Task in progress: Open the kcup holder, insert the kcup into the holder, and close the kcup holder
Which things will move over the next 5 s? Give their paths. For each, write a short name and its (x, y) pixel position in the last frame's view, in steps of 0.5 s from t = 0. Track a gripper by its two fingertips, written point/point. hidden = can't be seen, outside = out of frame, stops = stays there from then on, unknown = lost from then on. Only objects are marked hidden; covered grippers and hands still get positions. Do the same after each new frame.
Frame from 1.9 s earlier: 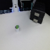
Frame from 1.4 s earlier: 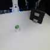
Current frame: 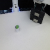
black k-cup holder drawer with silver handle: (38, 14) (38, 14) (38, 14) (38, 14) (38, 14) (37, 15) (37, 16) (37, 17) (37, 18) (36, 19) (36, 18)
robot gripper: (35, 9)/(41, 11) (35, 12)/(41, 15) (35, 13)/(40, 15) (35, 14)/(40, 16) (35, 14)/(39, 16) (34, 16)/(39, 18) (33, 18)/(39, 20) (33, 20)/(38, 23) (32, 23)/(38, 25) (31, 24)/(37, 27) (30, 22)/(38, 27)

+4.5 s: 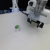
robot gripper: (31, 24)/(37, 27) (30, 22)/(38, 27) (29, 20)/(36, 26) (27, 19)/(32, 27) (24, 19)/(27, 28) (21, 20)/(23, 29) (18, 22)/(19, 31) (17, 24)/(17, 32) (17, 24)/(18, 33) (18, 22)/(18, 30) (18, 22)/(18, 30)

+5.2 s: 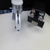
white k-cup with green lid: (17, 29) hidden hidden hidden hidden hidden (21, 19) (24, 14) (28, 9) (32, 8) (34, 8)
robot gripper: (18, 23)/(18, 31) (18, 25)/(18, 32) (17, 26)/(18, 34) (17, 27)/(18, 34) (17, 27)/(18, 33) (18, 26)/(18, 30) (20, 20)/(21, 23) (24, 13)/(26, 16) (28, 8)/(31, 10) (31, 7)/(34, 9) (33, 8)/(36, 9)

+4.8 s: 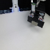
white k-cup with green lid: (33, 8) (35, 8) (37, 9) (38, 10) (39, 11) (39, 12) (38, 12) (37, 11) (37, 12) (38, 12) (37, 13)
robot gripper: (32, 7)/(35, 9) (34, 8)/(37, 10) (35, 9)/(38, 11) (36, 10)/(40, 12) (37, 11)/(41, 13) (36, 12)/(41, 14) (36, 12)/(40, 13) (35, 11)/(39, 13) (35, 11)/(40, 13) (36, 12)/(40, 13) (35, 13)/(39, 14)

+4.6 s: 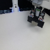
white k-cup with green lid: (38, 12) (37, 13) (37, 14) (37, 15) (36, 16) (36, 16) (36, 16) (36, 16) (36, 16) hidden hidden
robot gripper: (36, 12)/(40, 14) (35, 13)/(39, 14) (35, 14)/(39, 15) (35, 14)/(40, 16) (35, 13)/(41, 16) (33, 14)/(41, 16) (32, 15)/(40, 17) (31, 18)/(39, 21) (31, 23)/(39, 26) (31, 24)/(40, 27) (32, 24)/(39, 25)

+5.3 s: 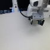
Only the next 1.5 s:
black k-cup holder drawer with silver handle: (37, 17) (37, 16) (37, 15) (37, 14)
robot gripper: (32, 24)/(39, 24) (35, 22)/(41, 22) (35, 19)/(41, 19) (36, 16)/(41, 16)

